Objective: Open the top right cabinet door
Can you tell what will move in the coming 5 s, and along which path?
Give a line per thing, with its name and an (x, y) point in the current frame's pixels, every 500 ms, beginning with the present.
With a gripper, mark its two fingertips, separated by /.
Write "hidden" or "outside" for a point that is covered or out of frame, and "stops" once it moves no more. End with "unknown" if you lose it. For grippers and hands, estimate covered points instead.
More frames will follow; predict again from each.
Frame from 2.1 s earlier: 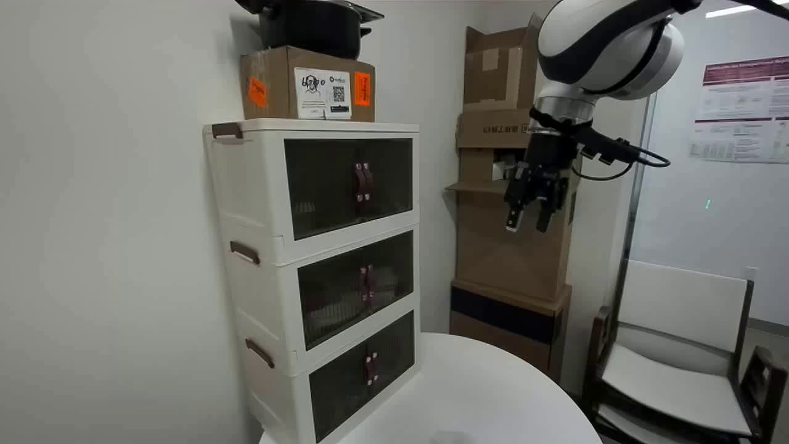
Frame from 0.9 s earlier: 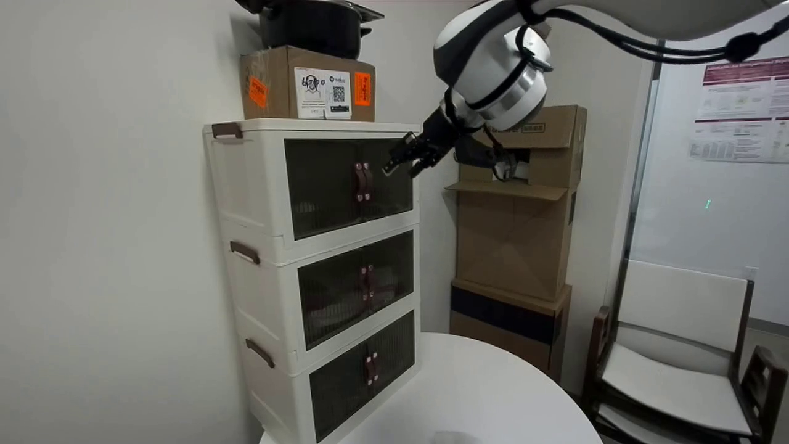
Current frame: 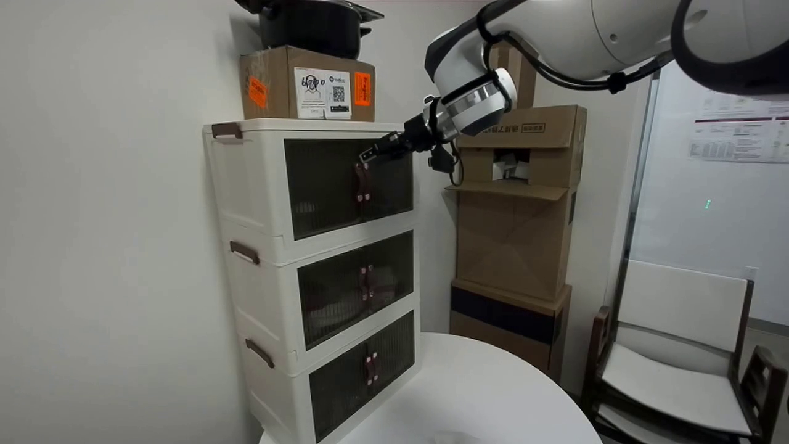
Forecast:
gripper: (378, 165)/(363, 162) (371, 178)/(356, 175) (366, 188)/(355, 186) (365, 188)/(361, 187) (369, 188)/(361, 187) (374, 193)/(363, 191) (383, 187)/(367, 182) (378, 184)/(368, 180) (372, 182)/(370, 181) (372, 183)/(369, 181) (372, 183)/(360, 178)

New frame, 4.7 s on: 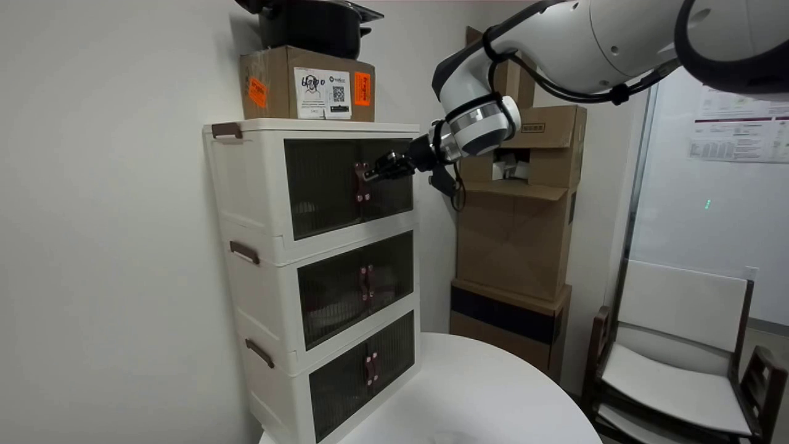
gripper: (373, 183)/(365, 180) (367, 184)/(358, 180) (366, 183)/(358, 179) (368, 180)/(359, 165) (369, 180)/(363, 170) (369, 179)/(369, 178) (369, 179)/(369, 178) (382, 181)/(381, 180) (397, 185)/(391, 178) (383, 183)/(368, 172) (369, 181)/(354, 170)

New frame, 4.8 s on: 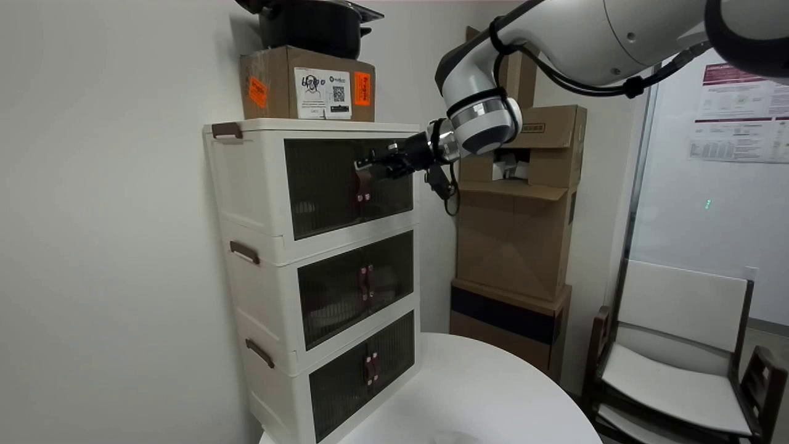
gripper: (372, 181)/(356, 170) (372, 180)/(356, 170) (372, 184)/(358, 174) (366, 187)/(356, 175) (365, 187)/(360, 181) (365, 185)/(364, 185) (368, 187)/(368, 186) (378, 187)/(378, 186) (388, 186)/(384, 180) (410, 169)/(395, 160) (420, 143)/(398, 139)

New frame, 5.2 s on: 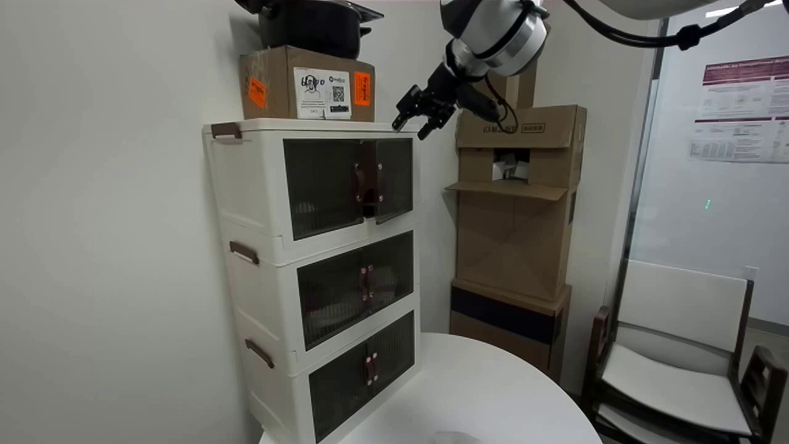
translucent cabinet door with brown handle: (394, 180) (394, 180) (394, 180) (396, 180) (398, 180) (405, 180) (427, 179) (442, 177) stops
gripper: (420, 138)/(396, 132) (412, 119)/(382, 109) (400, 134)/(365, 131) (408, 134)/(373, 133) (418, 149)/(383, 148) (435, 150)/(400, 147) (460, 158)/(430, 159) (488, 152)/(468, 158) (479, 137)/(462, 143) (476, 86)/(457, 88) (439, 121)/(418, 124)

